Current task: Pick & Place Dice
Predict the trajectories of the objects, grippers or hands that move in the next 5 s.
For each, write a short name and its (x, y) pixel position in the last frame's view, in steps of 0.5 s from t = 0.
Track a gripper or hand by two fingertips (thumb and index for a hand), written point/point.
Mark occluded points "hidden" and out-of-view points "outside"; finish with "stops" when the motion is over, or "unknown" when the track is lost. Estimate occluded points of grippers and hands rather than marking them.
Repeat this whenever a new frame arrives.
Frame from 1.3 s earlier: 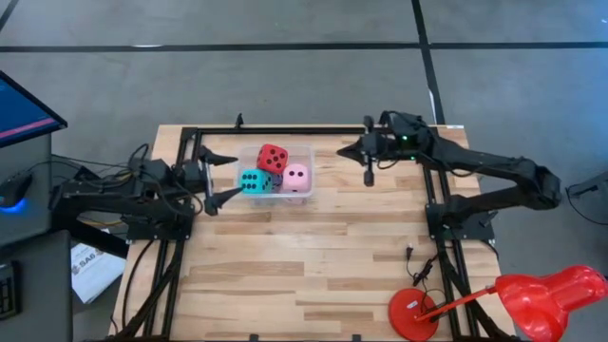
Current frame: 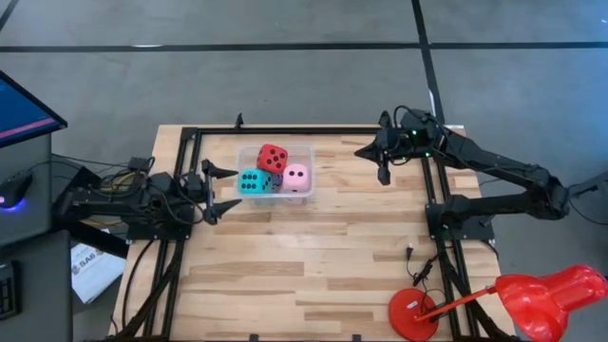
robot's left gripper: (239, 173)/(242, 199) (237, 175)/(240, 201) (232, 176)/(234, 202) (238, 185)/(239, 210) (239, 185)/(240, 211) (239, 185)/(240, 211) (239, 185)/(240, 211) (239, 185)/(240, 211) (241, 187)/(242, 212) stops
robot's right gripper: (356, 154)/(356, 154) (355, 155)/(355, 155) (355, 156)/(355, 156) (355, 157)/(355, 157) (354, 157)/(354, 157) (387, 149)/(387, 149) (413, 148)/(413, 148) (418, 150)/(418, 150) (393, 160)/(393, 160) (390, 164)/(390, 164) (389, 164)/(389, 164)

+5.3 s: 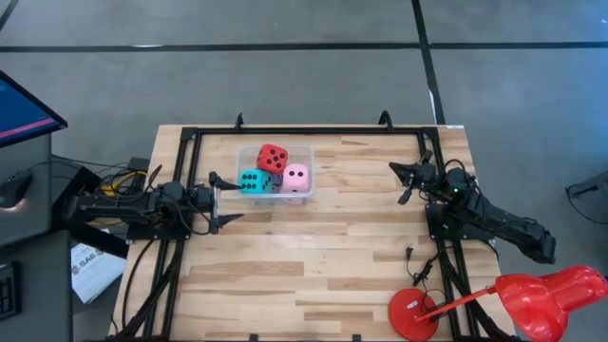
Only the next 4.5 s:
black computer mouse: (13, 190) (13, 190) (13, 190) (13, 190) (13, 190) (28, 222) (43, 255) (50, 273) (50, 282) (50, 290)
human hand: outside outside outside outside (1, 209)/(9, 210) (11, 238)/(22, 231) (22, 268)/(35, 253) (29, 281)/(44, 266) (36, 282)/(51, 273) (41, 284)/(57, 279)

